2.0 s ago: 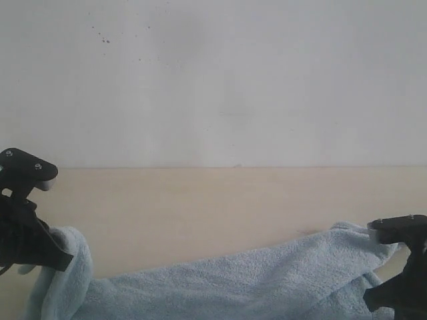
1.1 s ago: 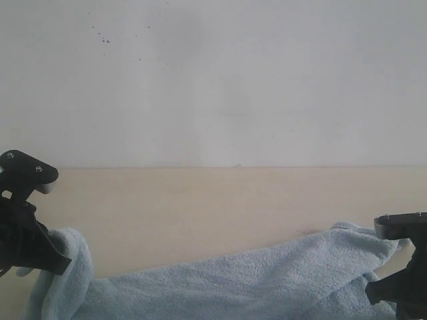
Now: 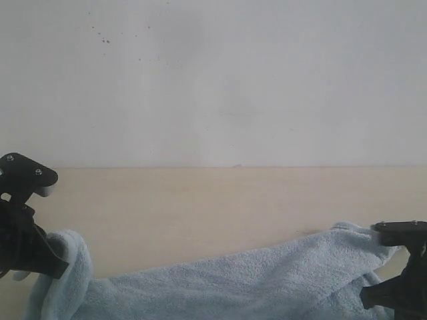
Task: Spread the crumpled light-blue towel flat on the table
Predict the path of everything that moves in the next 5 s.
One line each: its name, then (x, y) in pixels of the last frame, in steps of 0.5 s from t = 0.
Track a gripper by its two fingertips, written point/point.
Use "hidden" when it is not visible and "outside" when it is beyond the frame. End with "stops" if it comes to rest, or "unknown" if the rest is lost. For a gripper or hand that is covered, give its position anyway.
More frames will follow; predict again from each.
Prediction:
light-blue towel: (225, 284) (223, 282) (214, 263) (244, 244) (217, 280) (219, 286) (224, 273) (219, 271) (211, 261) (213, 262) (216, 263)
robot's left gripper: (49, 254)/(52, 256) (49, 253)/(52, 255) outside outside outside (59, 206)/(61, 208) (60, 208)/(63, 210) (47, 174)/(87, 189) (32, 177)/(51, 180) (18, 156)/(71, 168) (65, 228)/(68, 229)
robot's right gripper: outside outside outside outside outside (406, 201)/(411, 200) (401, 178)/(408, 177) (400, 167)/outside outside outside (367, 255)/(367, 255)

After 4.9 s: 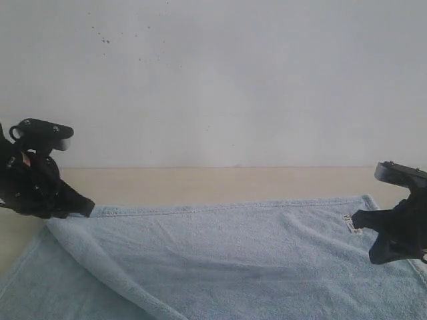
light-blue towel: (216, 263) (216, 263) (216, 263) (216, 263) (216, 262) (218, 262) (223, 261) (228, 261) stops
robot's left gripper: (70, 214)/(72, 215) (22, 295)/(25, 296) (33, 278)/(36, 279) (33, 278)/(36, 279) (31, 283)/(34, 284) outside (14, 303)/(16, 304) outside outside outside outside
robot's right gripper: (371, 258)/(371, 258) (361, 216)/(361, 216) (361, 183)/(361, 183) (356, 204)/(356, 204) (363, 203)/(363, 204) (397, 203)/(398, 203) (389, 195)/(389, 195) outside outside outside outside

